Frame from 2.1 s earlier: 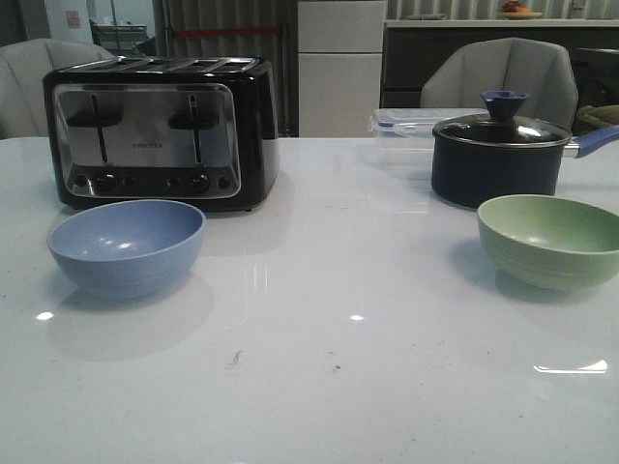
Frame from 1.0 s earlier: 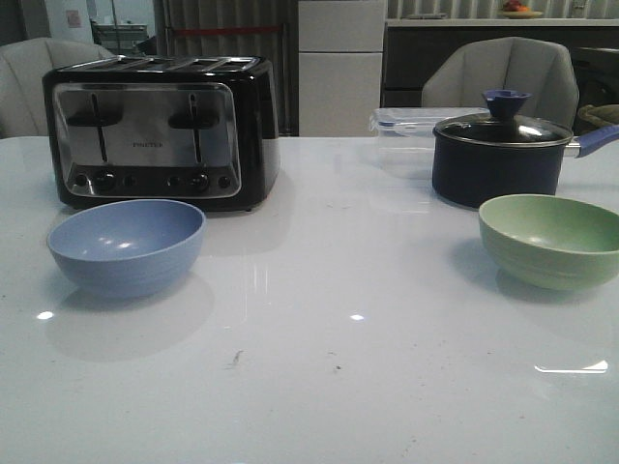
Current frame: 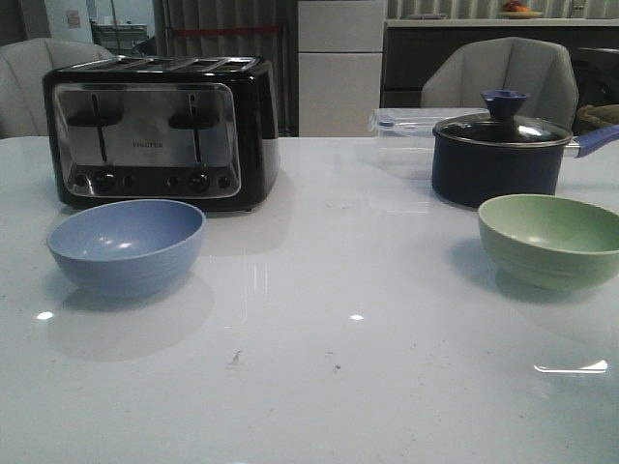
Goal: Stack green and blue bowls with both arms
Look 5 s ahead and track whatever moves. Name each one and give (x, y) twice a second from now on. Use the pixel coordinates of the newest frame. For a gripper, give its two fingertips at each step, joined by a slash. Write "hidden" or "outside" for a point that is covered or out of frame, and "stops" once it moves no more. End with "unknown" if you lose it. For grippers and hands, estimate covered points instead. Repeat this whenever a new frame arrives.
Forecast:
green bowl: (552, 242) (552, 242) (552, 242) (529, 231) (491, 215) (424, 224) (318, 285) stops
blue bowl: (127, 247) (127, 247) (127, 247) (127, 247) (127, 247) (127, 247) (127, 247) (127, 247) (127, 247) (130, 238) (165, 138)
robot's left gripper: outside outside outside outside outside outside outside outside outside (72, 245)/(90, 247) (95, 124)/(108, 123)
robot's right gripper: outside outside outside (586, 244)/outside (601, 238)/outside (461, 203)/(480, 201) (361, 275)/(397, 272) (430, 155)/(476, 144) (577, 113)/outside stops

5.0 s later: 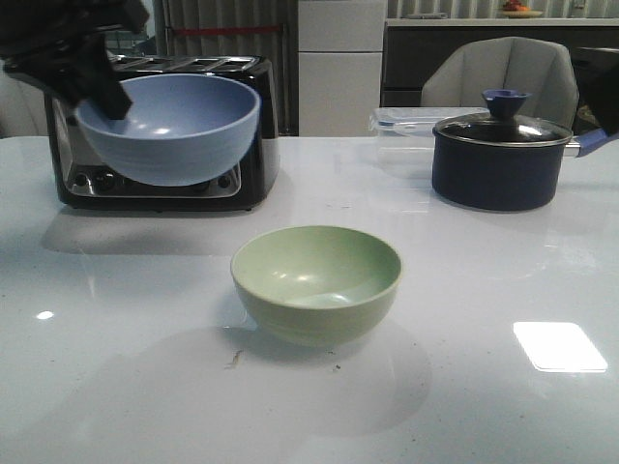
blue bowl: (168, 129) (297, 198) (305, 225) (313, 252) (316, 263) stops
robot's left gripper: (108, 121)/(122, 121) (235, 183)/(248, 184) (246, 245)/(276, 247) (195, 94)/(238, 95) outside outside outside outside outside outside outside
robot's right gripper: (578, 115)/outside (578, 115)/outside (578, 115)/outside (578, 115)/outside (578, 115)/outside (594, 127)/outside outside stops

